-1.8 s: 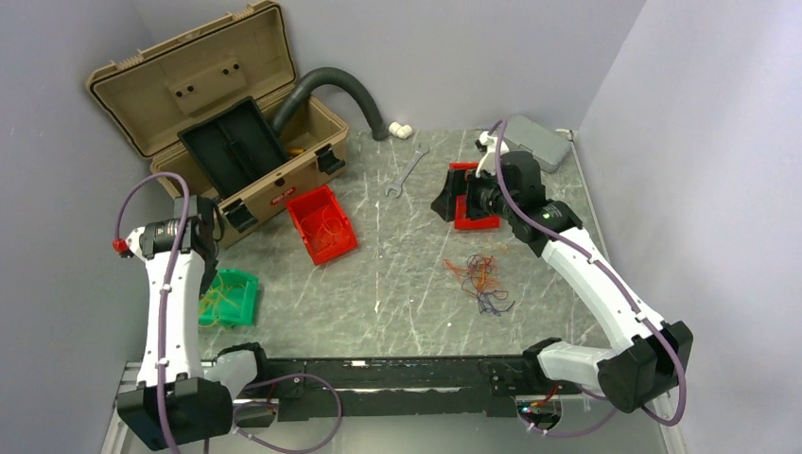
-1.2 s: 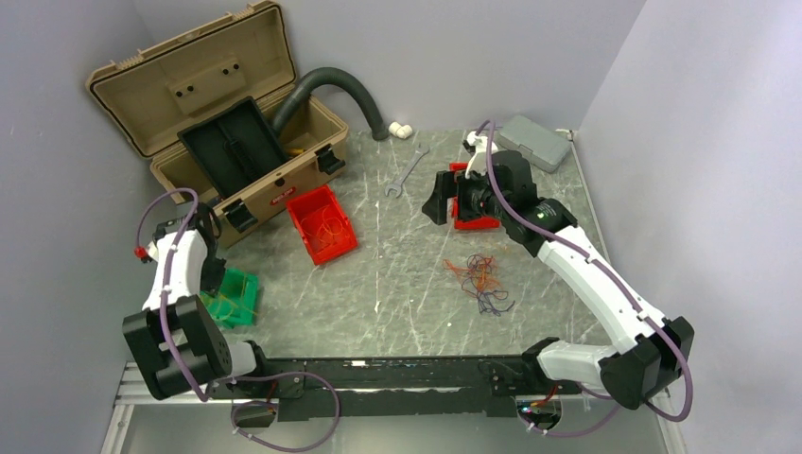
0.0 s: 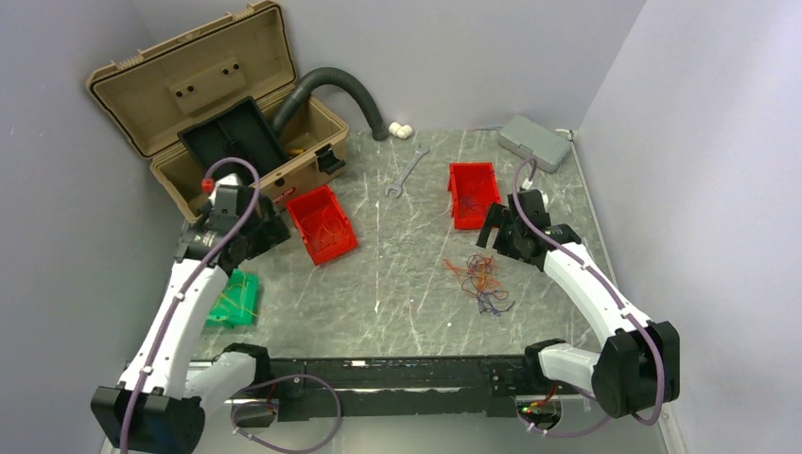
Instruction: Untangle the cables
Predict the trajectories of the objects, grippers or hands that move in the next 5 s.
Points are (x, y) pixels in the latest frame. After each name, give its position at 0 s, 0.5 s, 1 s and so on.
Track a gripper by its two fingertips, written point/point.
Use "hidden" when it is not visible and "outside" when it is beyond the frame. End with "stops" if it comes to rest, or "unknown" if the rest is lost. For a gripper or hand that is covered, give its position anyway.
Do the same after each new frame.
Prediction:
long purple cable: (486, 287) (486, 287) (433, 312) (432, 312) (432, 312) (423, 300) (397, 287) (359, 295) (348, 297) (361, 295) (361, 295)
orange cable: (476, 273) (474, 276) (413, 304) (414, 304) (415, 303) (414, 293) (411, 280) (407, 282) (404, 284) (394, 286) (380, 288)
dark purple cable: (491, 296) (491, 296) (442, 314) (440, 315) (440, 315) (433, 303) (409, 291) (376, 299) stops
robot's left gripper: (248, 252)/(283, 234) (346, 259)/(376, 266) (368, 276)/(395, 288) (376, 284)/(399, 295) (396, 291)/(412, 299) (407, 293)/(407, 293) (350, 269)/(350, 269) (310, 275)/(310, 275) (290, 285)/(290, 285) (341, 273)/(341, 273) (344, 271)/(344, 271)
robot's right gripper: (480, 242)/(514, 253) (476, 267)/(484, 271) (413, 290)/(436, 291) (427, 294)/(449, 293) (425, 304)/(441, 301) (433, 296)/(433, 296) (506, 262)/(506, 262) (550, 246)/(551, 247) (578, 250)/(578, 250) (488, 254)/(520, 263) (422, 279)/(449, 273)

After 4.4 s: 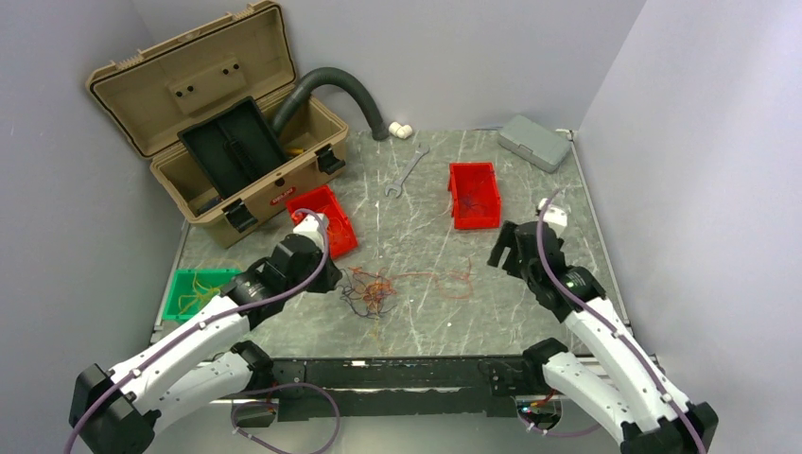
long purple cable: (361, 295) (361, 295) (361, 295) (361, 295) (360, 295) (358, 295) (358, 295) (360, 293) (379, 282) (399, 280) (397, 280)
orange cable: (396, 286) (382, 288) (377, 288) (376, 288) (377, 288) (377, 288) (375, 289) (376, 288) (400, 276) (422, 271) (421, 277)
dark purple cable: (372, 300) (372, 300) (372, 300) (372, 300) (372, 300) (372, 300) (371, 300) (372, 300) (393, 297) (444, 297) (459, 302)
robot's left gripper: (340, 273)/(340, 273) (344, 272)/(344, 272) (345, 271)/(345, 271) (345, 270)/(345, 270) (340, 272)/(340, 272) (324, 276)/(324, 276) (328, 277)/(328, 277) (328, 276)/(328, 276) (315, 269)/(315, 269) (284, 265)/(284, 265) (268, 261)/(268, 261)
robot's right gripper: (495, 250)/(526, 260) (429, 274)/(457, 269) (388, 287)/(407, 280) (360, 295)/(382, 289) (384, 282)/(384, 282) (470, 256)/(470, 256) (393, 275)/(417, 285) (369, 290)/(370, 291) (453, 259)/(454, 259) (525, 264)/(525, 264) (540, 259)/(541, 260)

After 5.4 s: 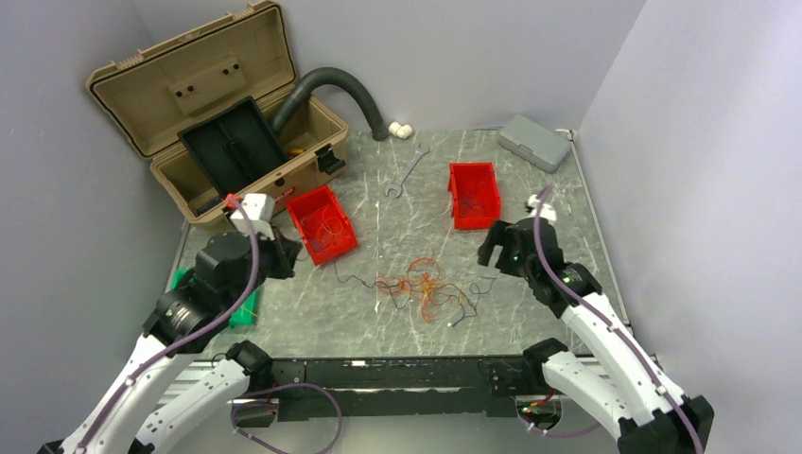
long purple cable: (391, 282) (382, 281) (360, 266) (365, 270) (380, 274) (387, 282) (377, 290) (377, 284) (375, 284) (369, 289) (365, 293)
orange cable: (422, 286) (420, 288) (419, 277) (438, 271) (452, 268) (458, 261) (454, 253) (453, 248) (469, 250) (498, 259) (493, 289)
dark purple cable: (459, 302) (459, 302) (460, 301) (472, 296) (486, 292) (487, 285) (469, 278) (462, 272) (477, 278) (508, 294) (509, 305)
robot's left gripper: (301, 242)/(301, 242) (311, 245)/(311, 245) (269, 244)/(269, 244) (204, 253)/(204, 253) (297, 236)/(297, 236) (345, 253)/(375, 268) (405, 268)/(426, 296) (416, 271)/(432, 295) (434, 270)/(435, 271) (400, 271)/(400, 271) (394, 271)/(395, 272)
robot's right gripper: (479, 250)/(512, 258) (411, 296)/(442, 283) (438, 285)/(439, 284) (494, 267)/(495, 267) (483, 272)/(483, 272) (465, 250)/(465, 250) (461, 250)/(462, 250) (456, 238)/(457, 238) (457, 230)/(458, 230) (534, 237)/(534, 237) (480, 260)/(515, 272)

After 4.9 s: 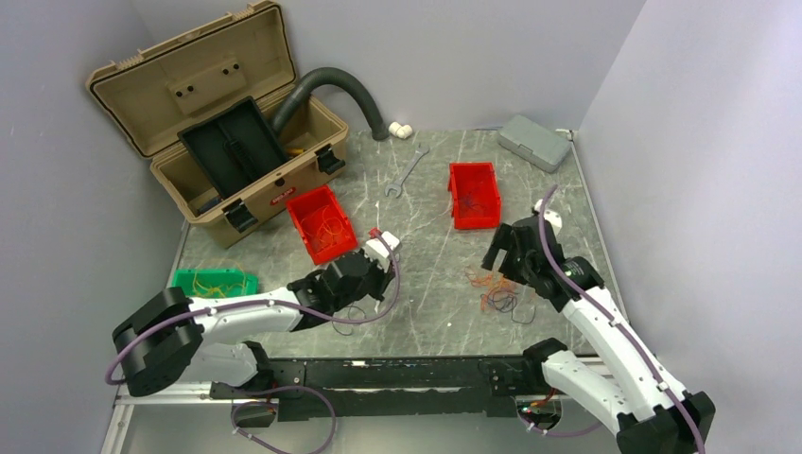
long purple cable: (363, 293) (374, 290) (371, 292) (370, 295) (369, 300) (375, 296) (420, 243) (465, 189) (470, 193) (471, 200) (471, 200)
robot's left gripper: (396, 272)/(396, 272) (361, 288)/(372, 295) (320, 281)/(349, 286) (307, 284)/(338, 288) (304, 284)/(336, 288) (301, 284)/(334, 287) (304, 284)/(335, 289) (307, 282)/(340, 288) stops
robot's right gripper: (486, 259)/(520, 271) (427, 269)/(460, 268) (386, 276)/(417, 272) (352, 285)/(383, 276) (346, 300)/(378, 285) (373, 292)/(374, 292) (418, 227)/(418, 227) (471, 171)/(472, 171) (480, 174)/(480, 174) (472, 195)/(473, 195) (470, 174)/(484, 175)

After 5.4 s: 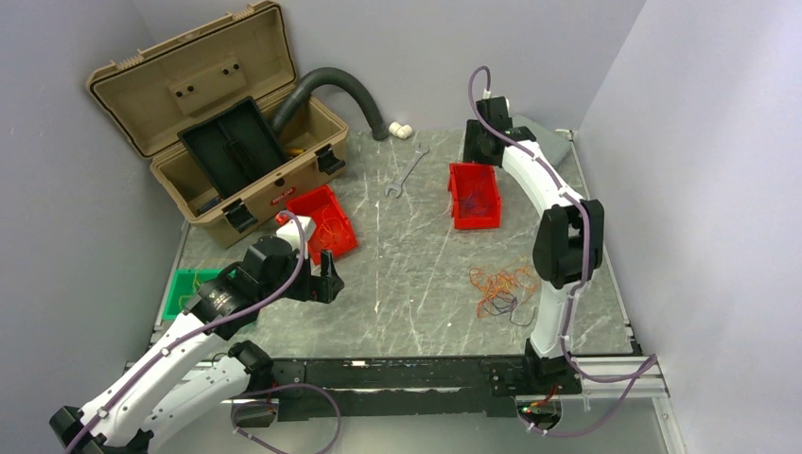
robot's left gripper: (309, 276)/(342, 283) (310, 277)/(343, 283) (310, 275)/(344, 282) (310, 275)/(344, 282) (310, 275)/(344, 282) (311, 274)/(345, 281) (311, 273)/(345, 281) (320, 273)/(353, 281) (328, 278)/(358, 288) (337, 280)/(365, 291) (338, 281)/(366, 293)
robot's right gripper: (470, 159)/(488, 161) (470, 156)/(484, 158) (471, 170)/(478, 170) (476, 173)/(476, 173) (482, 158)/(482, 158) (482, 179)/(482, 179) (469, 199)/(481, 201) (472, 204)/(506, 211) (502, 253)/(536, 272) (488, 295)/(516, 316) (449, 309)/(453, 311)

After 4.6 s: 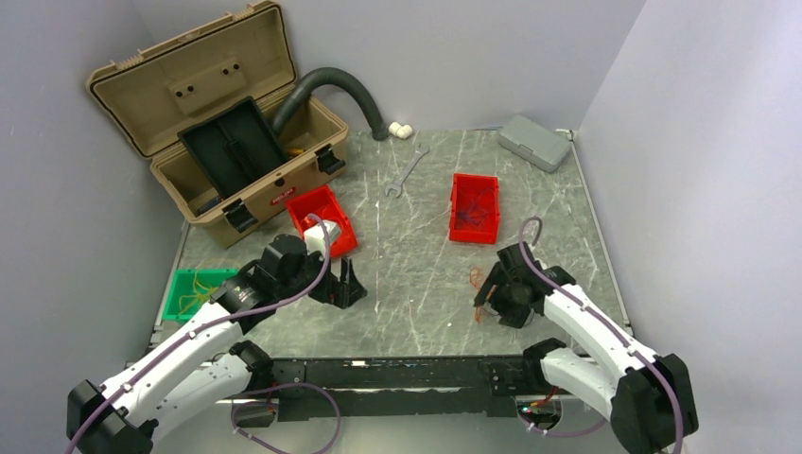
orange cable: (499, 290) (495, 291) (488, 292) (440, 296) (401, 301) (407, 295) (409, 296) (409, 296) (409, 296) (405, 295) (396, 291)
dark purple cable: (508, 306) (507, 309) (504, 309) (459, 303) (421, 298) (422, 297) (422, 297) (422, 297) (422, 297) (416, 300) (400, 308)
robot's left gripper: (338, 280)/(366, 291) (341, 282)/(368, 294) (344, 286)/(371, 298) (344, 286)/(370, 299) (343, 288)/(370, 300) (356, 293)/(382, 306) (377, 275)/(404, 288) (392, 272)/(414, 286) (390, 280)/(408, 293) (392, 290)/(392, 290) (371, 293)/(371, 293)
robot's right gripper: (477, 304)/(500, 320) (443, 293)/(448, 295) (474, 284)/(507, 305) (471, 304)/(471, 304) (396, 284)/(431, 294) (447, 286)/(479, 296) (438, 306)/(465, 309) (422, 263)/(451, 269) (418, 260)/(431, 266) (439, 252)/(440, 252) (503, 211)/(503, 212)

